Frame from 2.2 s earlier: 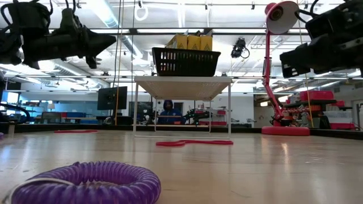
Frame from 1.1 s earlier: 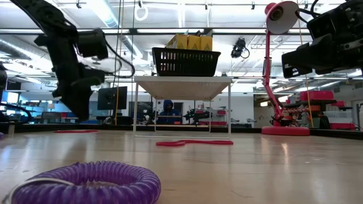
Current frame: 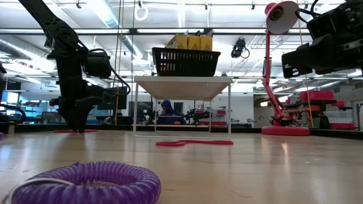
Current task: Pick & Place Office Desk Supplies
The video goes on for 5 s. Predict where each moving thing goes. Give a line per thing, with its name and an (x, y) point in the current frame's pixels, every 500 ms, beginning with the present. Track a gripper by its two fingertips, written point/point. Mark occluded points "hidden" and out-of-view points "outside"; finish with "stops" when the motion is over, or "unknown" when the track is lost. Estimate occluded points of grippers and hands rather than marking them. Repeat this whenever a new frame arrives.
red rubber band: (76, 131) (77, 131) (103, 115) (147, 61) (163, 58) hidden hidden hidden hidden hidden hidden
robot's left gripper: (74, 131)/(80, 133) (75, 133)/(77, 133) (107, 102)/(107, 102) (146, 54)/(146, 54) (165, 52)/(165, 52) (169, 47)/(169, 47) (173, 45)/(173, 45) (176, 42)/(176, 42) (181, 62)/(182, 61) (169, 55)/(173, 52) (164, 46)/(164, 46)

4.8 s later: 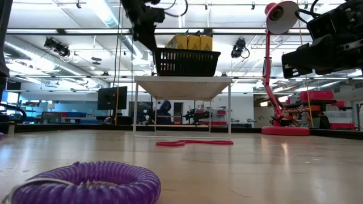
purple coil keychain: (1, 135) (1, 135) (1, 135) (1, 135) (1, 135) (1, 135) (1, 135) (10, 126) (81, 80) (136, 48) (155, 42)
robot's left gripper: (155, 54)/(156, 53) (165, 41)/(165, 41) (135, 49)/(135, 49) (82, 71)/(82, 70) (23, 94)/(22, 92) outside outside (5, 121)/(5, 122) (88, 47)/(88, 47) (140, 39)/(140, 39) (156, 40)/(156, 40)

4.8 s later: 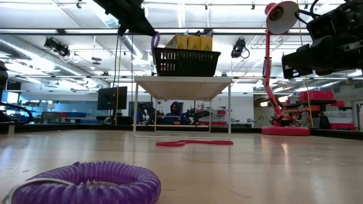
purple coil keychain: (155, 40) (154, 46) (155, 53) hidden hidden hidden hidden hidden hidden hidden hidden
robot's left gripper: (155, 35)/(156, 35) (154, 41)/(154, 40) (150, 36)/(150, 35) (158, 48)/(158, 48) (165, 56)/(165, 55) (170, 56)/(170, 51) (150, 40)/(149, 37) (114, 48)/(113, 48) (110, 54)/(110, 53) (97, 63)/(97, 63) (96, 64)/(95, 64)
robot's right gripper: (284, 59)/(283, 60) (284, 59)/(283, 60) (284, 59)/(283, 60) (284, 59)/(283, 60) (284, 59)/(283, 60) (284, 59)/(283, 60) (284, 59)/(283, 60) (284, 59)/(283, 60) (284, 60)/(283, 60) (282, 47)/(281, 48) (277, 18)/(276, 19)

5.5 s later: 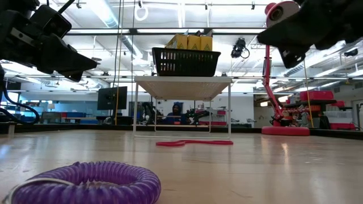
red rubber band: (193, 143) (193, 143) (194, 142) (195, 142) (199, 99) (206, 40) (206, 31) hidden hidden hidden hidden
robot's right gripper: (259, 37)/(259, 38) (209, 111)/(212, 114) (193, 138)/(199, 137) (200, 144)/(201, 143) (208, 95)/(208, 95) (210, 16)/(210, 16) (191, 23)/(191, 23) (178, 36)/(178, 36) (178, 69)/(178, 69) (174, 70)/(177, 70) (176, 69)/(183, 70)

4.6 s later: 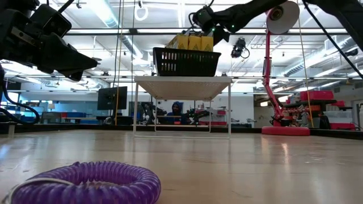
robot's left gripper: (96, 63)/(95, 63) (96, 63)/(95, 63) (96, 63)/(95, 63) (99, 49)/(99, 49) (84, 48)/(84, 48) outside outside outside outside outside outside
robot's right gripper: (174, 68)/(177, 69) (177, 70)/(184, 71) (176, 57)/(186, 66) (196, 41)/(199, 43) (235, 42)/(236, 43) (246, 40)/(246, 40) stops

